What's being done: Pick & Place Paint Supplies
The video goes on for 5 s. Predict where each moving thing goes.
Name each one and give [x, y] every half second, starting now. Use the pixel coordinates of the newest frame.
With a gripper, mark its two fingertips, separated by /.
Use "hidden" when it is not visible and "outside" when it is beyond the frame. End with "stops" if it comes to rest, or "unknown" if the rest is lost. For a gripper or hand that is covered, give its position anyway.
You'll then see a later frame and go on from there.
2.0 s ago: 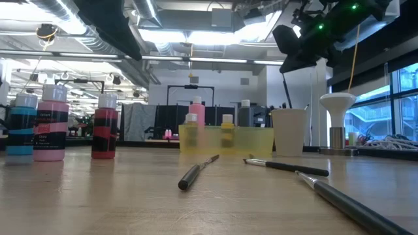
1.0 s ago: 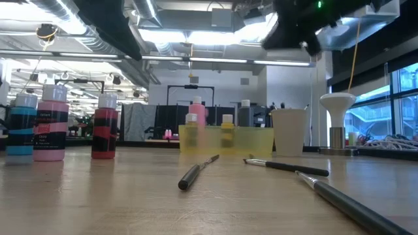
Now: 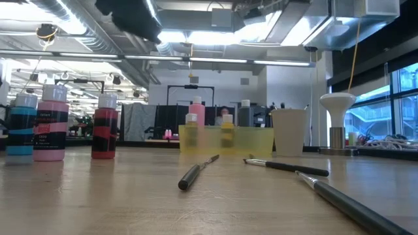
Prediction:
robot's left gripper: [161, 43]/[160, 35] outside [151, 10]/outside [138, 53]/[135, 43] [109, 88]/[110, 81] [115, 91]/[118, 86] [119, 91]/[118, 87] [118, 89]/[116, 84] [120, 90]/[119, 84] [113, 89]/[108, 78] [111, 99]/[114, 91]

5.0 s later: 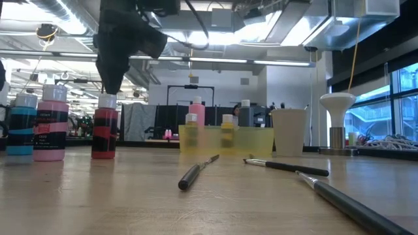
robot's left gripper: [111, 99]/[114, 91] [109, 104]/[113, 97] [111, 105]/[113, 99] [111, 105]/[112, 100] [109, 105]/[109, 100] [108, 104]/[106, 100] [107, 116]/[105, 115] stops

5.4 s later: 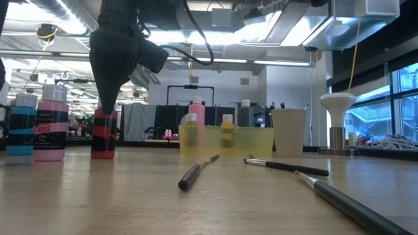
red paint bottle: [104, 127] [130, 96] [155, 66] [175, 68] [193, 79] [190, 94] [190, 101] [190, 107] [191, 116] [191, 125] [191, 129]
robot's left gripper: [108, 115]/[108, 114] [111, 103]/[111, 101] [151, 54]/[153, 49] [177, 66]/[181, 64] [190, 72]/[193, 70] [188, 88]/[192, 88] [190, 94]/[194, 94] [187, 97]/[193, 96] [189, 114]/[196, 113] [185, 116]/[193, 116] [185, 123]/[193, 123]

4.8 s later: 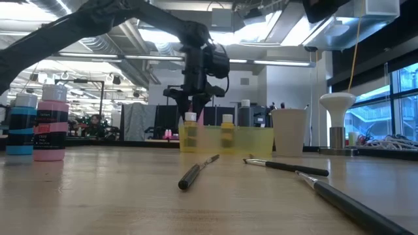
robot's left gripper: [185, 122]/[193, 122] [185, 123]/[195, 123] [185, 123]/[195, 123] [186, 123]/[195, 123] [186, 123]/[196, 123] [186, 123]/[197, 123] [185, 123]/[198, 123] [186, 114]/[199, 115] [185, 89]/[198, 87] [193, 23]/[204, 15] outside
robot's right gripper: outside outside outside outside outside outside outside outside outside outside/[321, 9] [335, 39]/[323, 48]

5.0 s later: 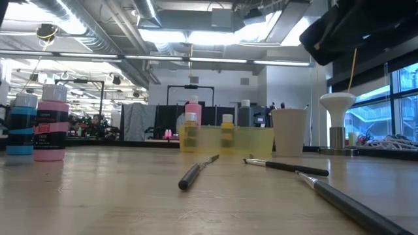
robot's left gripper: outside [185, 12]/outside [193, 81]/[226, 75] [197, 97]/[229, 95] [166, 113]/[193, 119] [187, 123]/[216, 127] [183, 148]/[208, 153] [191, 149]/[214, 153] [189, 154]/[213, 158] [189, 170]/[213, 174] [187, 172]/[211, 177]
robot's right gripper: [335, 39]/[323, 48] outside outside outside outside stops

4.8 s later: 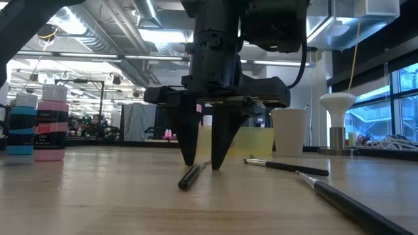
black-handled paintbrush: [193, 175] [182, 173] [171, 170] [165, 171] [170, 169] [180, 127] [199, 55] hidden hidden hidden hidden
robot's left gripper: [188, 172]/[212, 177] [187, 171]/[212, 176] [194, 185]/[200, 186] [200, 183]/[201, 183] [218, 159]/[218, 159] [222, 126]/[222, 126] [232, 17]/[232, 17] outside outside outside outside

